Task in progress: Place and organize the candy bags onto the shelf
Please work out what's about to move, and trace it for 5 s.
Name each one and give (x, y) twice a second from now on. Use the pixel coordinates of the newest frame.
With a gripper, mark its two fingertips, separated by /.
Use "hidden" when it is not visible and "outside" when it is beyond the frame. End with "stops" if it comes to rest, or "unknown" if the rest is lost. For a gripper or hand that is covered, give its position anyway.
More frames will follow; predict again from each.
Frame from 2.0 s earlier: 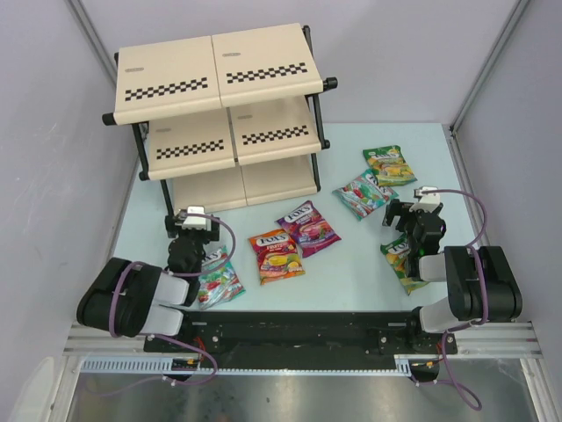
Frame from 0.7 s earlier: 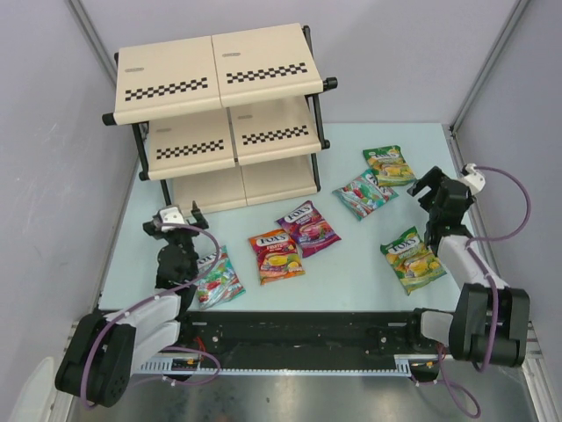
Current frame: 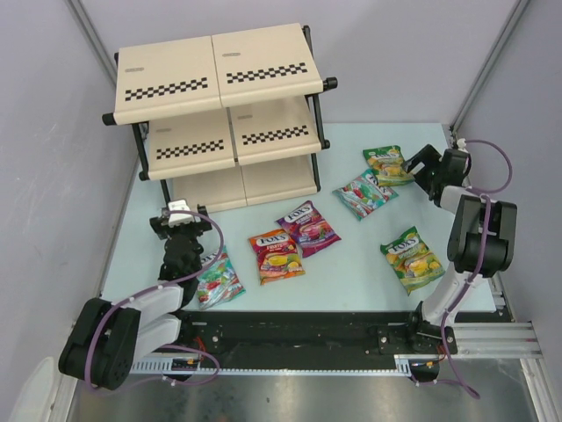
green and yellow candy bag: (389, 165) (389, 165) (389, 165) (389, 165) (389, 165) (385, 163) (386, 167) (351, 196) (313, 206) (257, 155) (228, 101)
robot's right gripper: (403, 165)/(420, 182) (406, 166)/(422, 183) (410, 156)/(426, 172) (409, 157)/(423, 171) (401, 163)/(410, 173) (400, 175)/(400, 175) (399, 172)/(399, 172) (346, 203)/(346, 203) (323, 203)/(323, 203) (258, 148)/(258, 148) (221, 104)/(221, 104)

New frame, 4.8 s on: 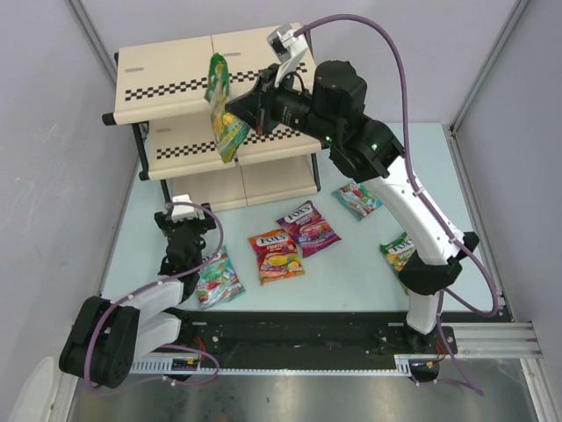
green and yellow candy bag: (225, 109) (235, 83) (242, 65) (245, 64) stops
green and yellow candy bag: (413, 259) (413, 259) (413, 259) (413, 259) (413, 259) (413, 259) (413, 259) (413, 260) (385, 249) (325, 249) (294, 269)
robot's right gripper: (225, 106)/(225, 106) (227, 73)/(227, 73) (249, 51)/(249, 51) (256, 50)/(270, 49) (337, 70)/(364, 77) (404, 199)/(427, 222) (408, 229)/(428, 251) (400, 235)/(419, 248) (394, 220)/(394, 220) (322, 236)/(322, 236) (298, 222)/(315, 221)

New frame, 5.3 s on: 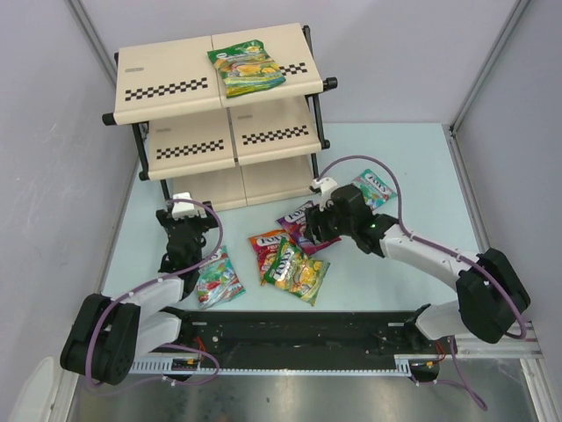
green and yellow candy bag: (296, 272) (296, 272) (296, 272) (289, 282) (279, 274) (234, 208) (198, 139) (196, 95) (188, 86) (196, 76) (197, 74)
robot's right gripper: (304, 235)/(318, 226) (305, 270)/(317, 259) (308, 267)/(322, 258) (308, 273)/(312, 270) (296, 273)/(296, 273) (248, 214)/(248, 214) (212, 150)/(212, 150) (206, 90)/(206, 90) (200, 84)/(200, 84) (210, 72)/(210, 72) (205, 73)/(225, 66)

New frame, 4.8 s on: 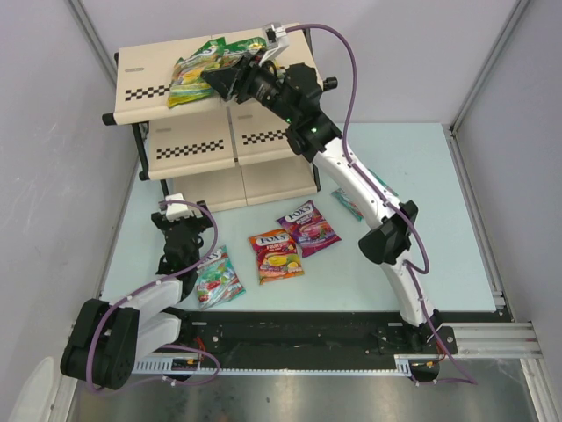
teal candy bag: (217, 278) (217, 278) (217, 278) (217, 278) (217, 278) (218, 277) (222, 274) (239, 262) (252, 194) (226, 163) (206, 146)
robot's right gripper: (203, 74)/(214, 71) (249, 73)/(278, 63) (325, 187)/(354, 187) (303, 241)/(327, 238) (246, 277)/(267, 268) (220, 280)/(239, 271) (230, 276)/(230, 276) (245, 263)/(245, 263) (263, 203)/(263, 203) (241, 170)/(241, 170) (217, 152)/(217, 152)

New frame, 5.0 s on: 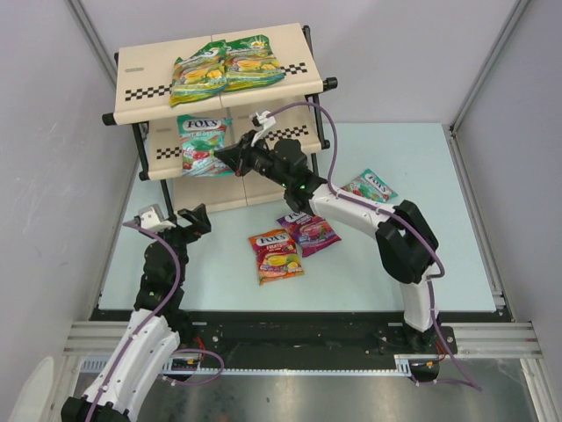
teal candy bag: (364, 193) (364, 193) (364, 193) (364, 193) (362, 189) (355, 176) (325, 164) (285, 144) (267, 134) (255, 132) (256, 134)
robot's left gripper: (176, 215)/(202, 204) (178, 215)/(203, 205) (180, 214)/(206, 205) (185, 214)/(211, 207) (191, 211)/(216, 207) (194, 211)/(219, 208) stops
robot's right gripper: (217, 152)/(217, 152) (218, 153)/(233, 143) (322, 146)/(344, 153) (360, 196)/(377, 214) (364, 199)/(368, 205) (360, 195)/(360, 195) (323, 183)/(323, 183) (291, 152)/(291, 152) (279, 139)/(279, 139) (267, 135)/(267, 135) (267, 134)/(270, 131)

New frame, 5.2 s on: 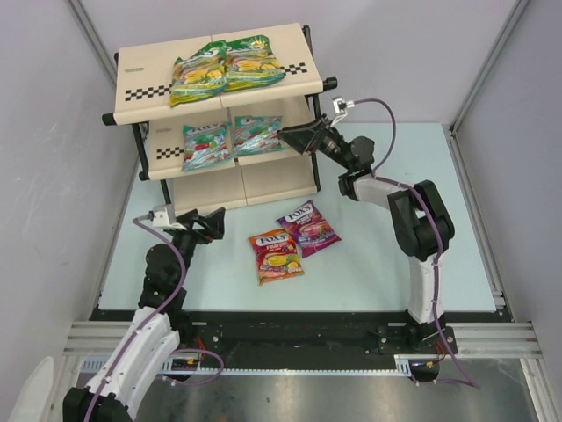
purple candy bag: (308, 229) (308, 229) (308, 229) (307, 229) (299, 229) (298, 227) (294, 214) (260, 196) (260, 188) (263, 181) (266, 183)
robot's left gripper: (197, 209)/(222, 208) (199, 214)/(223, 212) (217, 225)/(240, 223) (217, 225)/(240, 222) (218, 225)/(241, 222) (217, 227)/(240, 223) (215, 228)/(237, 224) (212, 230)/(234, 225) stops
robot's right gripper: (279, 133)/(283, 129) (317, 162)/(322, 160) (315, 207)/(330, 209) (314, 223)/(330, 225) (316, 229)/(316, 229) (313, 225)/(313, 225) (296, 208)/(296, 208) (267, 189)/(267, 189) (265, 179)/(265, 179) (276, 179)/(276, 179) (285, 181)/(285, 181)

